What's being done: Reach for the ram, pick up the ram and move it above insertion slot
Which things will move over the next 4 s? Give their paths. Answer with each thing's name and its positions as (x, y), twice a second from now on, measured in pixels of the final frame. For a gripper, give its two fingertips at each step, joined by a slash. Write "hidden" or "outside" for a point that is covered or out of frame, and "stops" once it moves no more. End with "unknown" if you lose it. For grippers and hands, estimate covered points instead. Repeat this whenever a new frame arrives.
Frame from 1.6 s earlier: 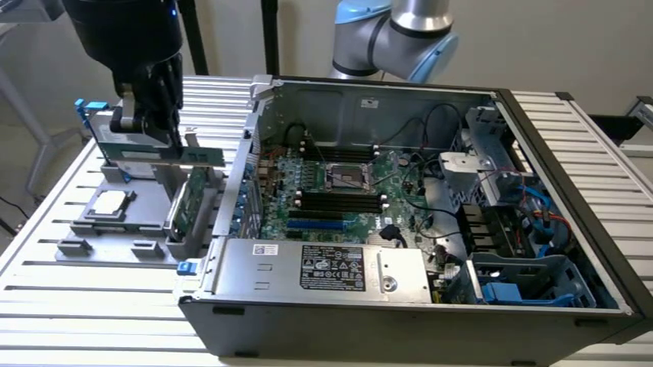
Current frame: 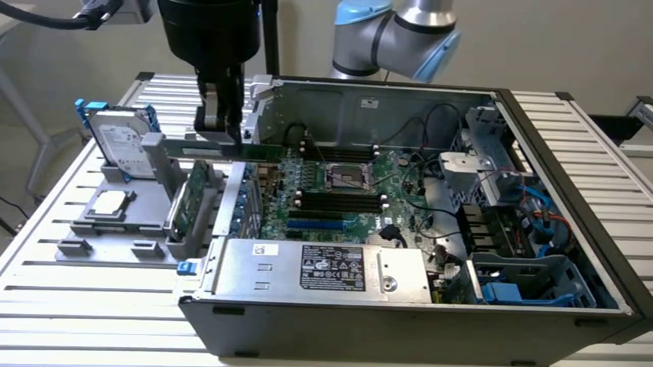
green RAM stick: (222, 151) (240, 148) (257, 146) (274, 144) (289, 141) (303, 138) (317, 136) (331, 133) (340, 131)
black robot gripper: (231, 154)/(233, 148) (248, 152)/(250, 146) (265, 150)/(267, 144) (283, 148)/(284, 142) (298, 145)/(299, 139) (312, 143)/(313, 136) (326, 140)/(327, 134) (341, 137)/(341, 131) (349, 136)/(349, 129)

